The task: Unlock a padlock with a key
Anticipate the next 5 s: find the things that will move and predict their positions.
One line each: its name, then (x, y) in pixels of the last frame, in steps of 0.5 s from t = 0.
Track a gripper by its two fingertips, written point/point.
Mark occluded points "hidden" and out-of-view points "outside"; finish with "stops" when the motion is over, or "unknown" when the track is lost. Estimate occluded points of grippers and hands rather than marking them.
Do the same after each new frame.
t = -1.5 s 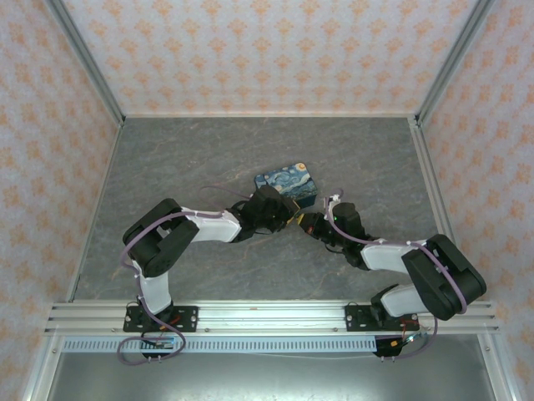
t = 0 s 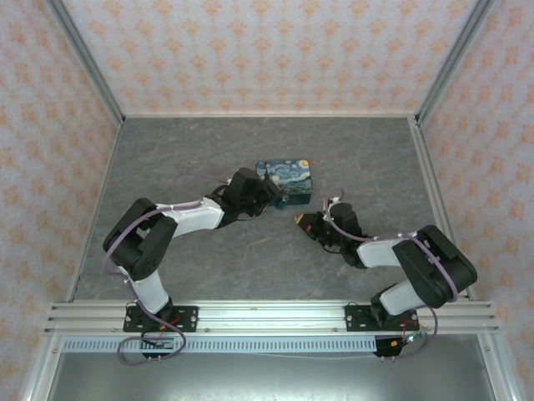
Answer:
small blue padlock: (281, 203) (282, 203) (284, 202) (284, 202) (284, 202) (284, 202) (284, 202) (289, 199) (292, 197) (292, 197) (290, 203)
robot's left gripper: (271, 201)/(280, 190) (268, 199)/(278, 188) (268, 208)/(282, 201) (259, 199)/(276, 192) (252, 205)/(271, 197) (253, 206)/(273, 199) (259, 210)/(278, 205) (258, 207)/(277, 203) (257, 207)/(276, 203) (255, 204)/(273, 199) (252, 201)/(271, 196)
robot's right gripper: (295, 221)/(295, 221) (293, 220)/(293, 220) (297, 219)/(297, 219) (298, 179)/(298, 179) (290, 173)/(290, 173) (290, 178)/(290, 178) (281, 186)/(281, 186) (288, 180)/(288, 180) (292, 170)/(292, 170) (294, 167)/(294, 167) (296, 177)/(296, 177)

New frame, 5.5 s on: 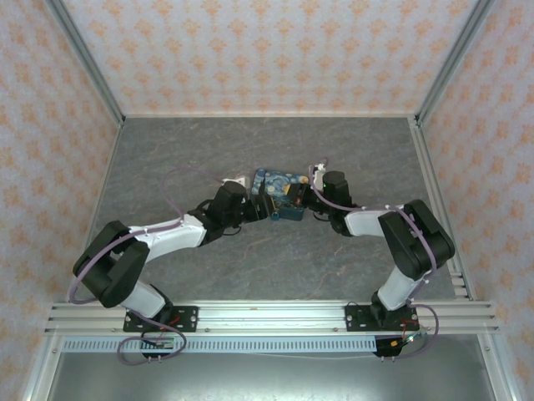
blue Starry Night tin box: (279, 195) (279, 195) (279, 195) (282, 192) (282, 191) (284, 191) (289, 192) (292, 194) stops
small blue padlock: (275, 215) hidden hidden hidden hidden hidden hidden hidden hidden (290, 214) (290, 214)
robot's left gripper: (256, 206)/(273, 203) (263, 214)/(279, 216) (270, 215)/(285, 219) (275, 212)/(287, 214) (279, 211)/(286, 213) (279, 212)/(284, 212) (287, 214)/(291, 212) stops
robot's right gripper: (283, 191)/(283, 191) (282, 190)/(282, 190) (282, 190)/(282, 190) (283, 190)/(283, 190) (284, 189)/(284, 189) (288, 192)/(288, 192) (306, 215)/(306, 214) (302, 232)/(302, 232) (297, 231)/(298, 231) (297, 225)/(297, 224) (296, 221)/(296, 221)

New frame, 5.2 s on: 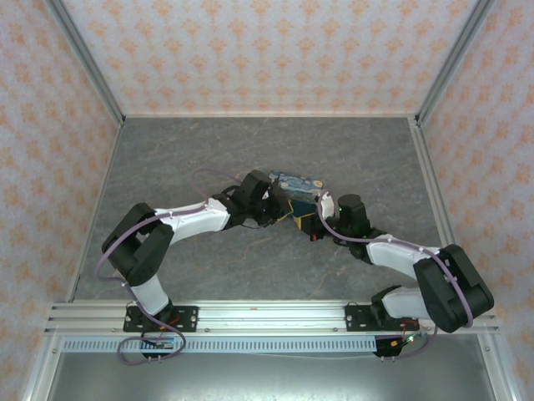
blue Starry Night tin box: (294, 195) (292, 193) (291, 193) (290, 194) (289, 193) (289, 192) (289, 191) (286, 191) (282, 193) (279, 194) (275, 194)
small blue padlock: (290, 214) (289, 212) (288, 212) (287, 212) (287, 212) (286, 211) (285, 211) (280, 214) (276, 215) (272, 218) (269, 216)
robot's left gripper: (290, 213)/(293, 211) (288, 211)/(292, 208) (288, 211)/(291, 208) (288, 211)/(291, 209) (286, 210)/(290, 208) (287, 209)/(290, 207) (286, 210)/(291, 206) (274, 220)/(286, 211) (263, 220)/(270, 211) (268, 219)/(273, 212) (268, 228)/(273, 220)
robot's right gripper: (295, 221)/(295, 221) (294, 218)/(294, 218) (295, 216)/(295, 215) (293, 215)/(293, 215) (289, 214)/(289, 213) (286, 213)/(288, 212) (287, 212)/(287, 212) (282, 219)/(283, 219) (282, 219)/(282, 219) (278, 225)/(278, 225) (274, 223)/(274, 223)

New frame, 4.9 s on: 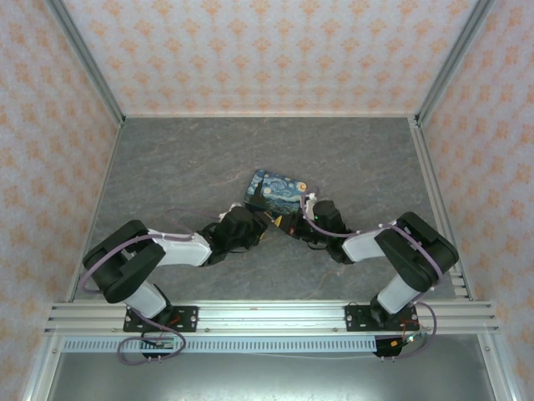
robot's left gripper: (267, 227)/(272, 219) (269, 223)/(273, 214) (271, 218)/(271, 216) (270, 219)/(271, 217) (276, 218)/(276, 217) stops
robot's right gripper: (274, 223)/(274, 223) (272, 222)/(272, 222) (272, 222)/(272, 222) (276, 218)/(284, 217) (292, 221)/(302, 210) (289, 229)/(294, 214) (280, 225)/(283, 214) (279, 224)/(280, 220) stops

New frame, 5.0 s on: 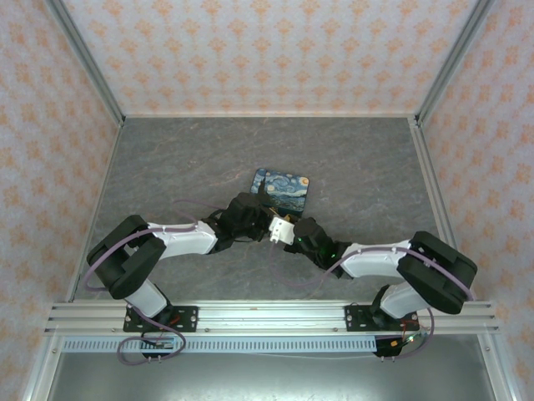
robot's left gripper: (278, 217)/(279, 217) (278, 216)/(279, 216) (277, 214)/(277, 214) (270, 221)/(276, 211) (239, 213)/(253, 199) (221, 206)/(242, 191) (242, 183)/(266, 172) (242, 189)/(265, 180) (239, 193)/(262, 185) (236, 202)/(258, 192) (237, 203)/(258, 192)
robot's right gripper: (279, 227)/(281, 220) (277, 221)/(278, 221) (275, 220)/(275, 220) (269, 225)/(269, 225) (268, 227)/(268, 227) (272, 229)/(274, 230) (280, 219)/(297, 220) (276, 220)/(293, 222) (280, 199)/(296, 202) (287, 197)/(301, 196) (281, 211)/(291, 209)

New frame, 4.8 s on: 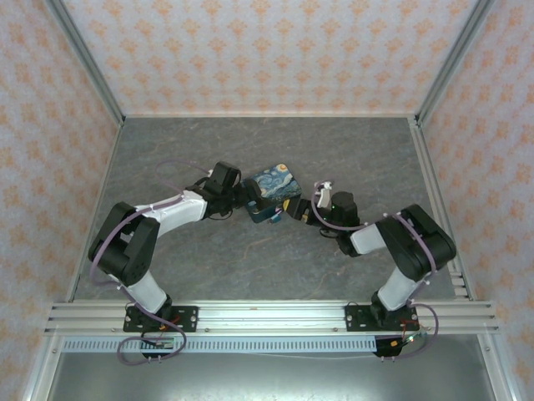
robot's right gripper: (282, 207)/(294, 205) (273, 214)/(282, 211) (271, 212)/(277, 209) (272, 215)/(277, 213) (274, 214)/(277, 214) (277, 213)/(277, 213) (281, 210)/(281, 210) (279, 212)/(284, 211) (272, 208)/(280, 207) (269, 211)/(274, 210) (270, 213)/(273, 212)

